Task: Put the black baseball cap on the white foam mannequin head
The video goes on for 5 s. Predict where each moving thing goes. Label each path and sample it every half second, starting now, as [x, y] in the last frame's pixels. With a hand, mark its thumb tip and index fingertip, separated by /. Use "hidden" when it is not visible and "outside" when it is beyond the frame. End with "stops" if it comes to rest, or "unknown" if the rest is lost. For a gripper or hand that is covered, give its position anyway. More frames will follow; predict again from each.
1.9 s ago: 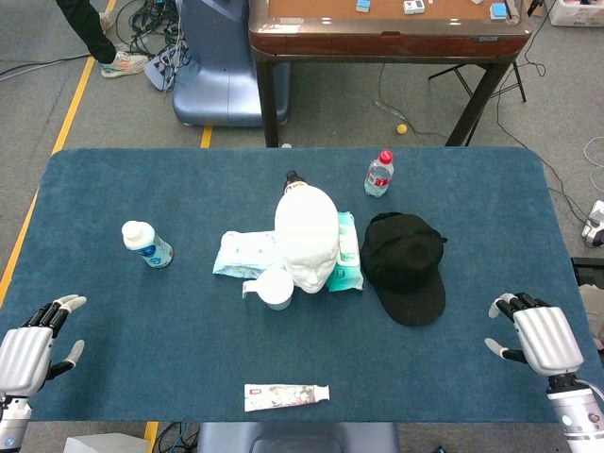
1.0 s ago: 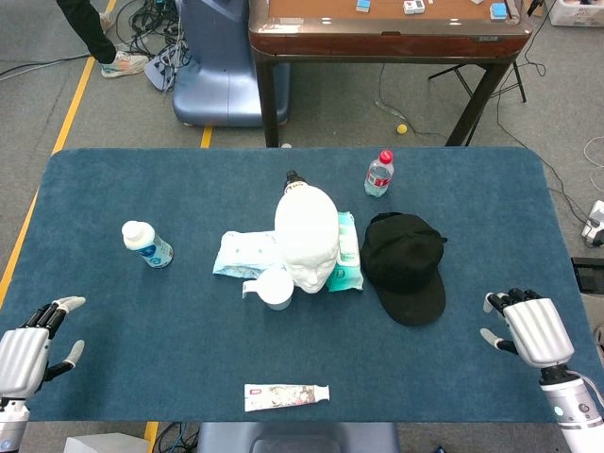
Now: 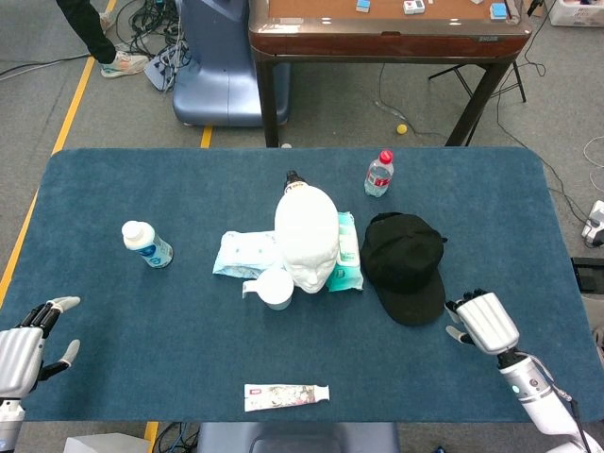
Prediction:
black baseball cap: [404, 266] [404, 266] [404, 266] [404, 266] [402, 262] [403, 252] [400, 241] [397, 232] [398, 226] stops
right robot hand: [447, 328]/[456, 320] [438, 328]/[445, 320] [428, 328]/[437, 319] [421, 327]/[430, 318] [418, 322]/[428, 313] [422, 309]/[429, 296] [416, 295]/[417, 273] [412, 282]/[409, 256] [415, 273]/[415, 255] [416, 271]/[420, 259] [415, 271]/[422, 265]

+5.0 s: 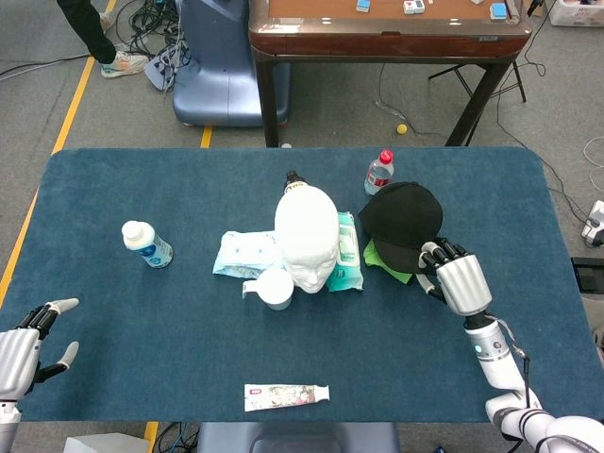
black baseball cap: [401, 226] [404, 226] [409, 226] [408, 215] [391, 196] [364, 177] [327, 179] [297, 209] [307, 226] [310, 239] [311, 244]
right robot hand: [415, 271]/[422, 265] [417, 271]/[423, 264] [419, 268]/[425, 261] [416, 254]/[419, 250] [399, 233]/[398, 232] [370, 219]/[367, 219] [327, 225]/[323, 226] [293, 260]/[289, 262] [304, 280]/[300, 284] [311, 293]/[307, 297] [315, 300]/[303, 292]

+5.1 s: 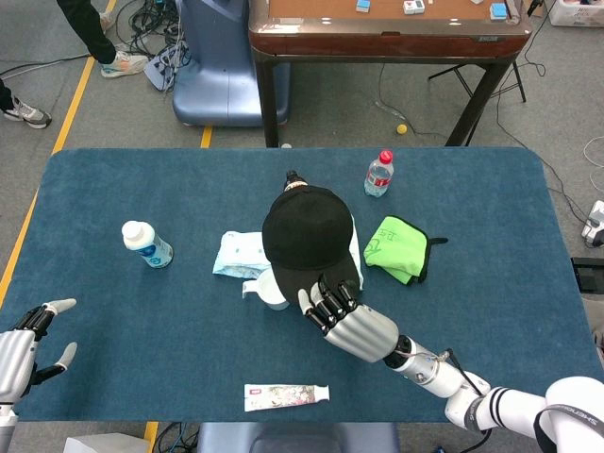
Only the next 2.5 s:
right robot hand: [315, 301]/[301, 291] [321, 312]/[292, 298] [376, 317]/[351, 290] [441, 320]/[430, 276] [479, 324]/[485, 272] [495, 322]/[508, 270]

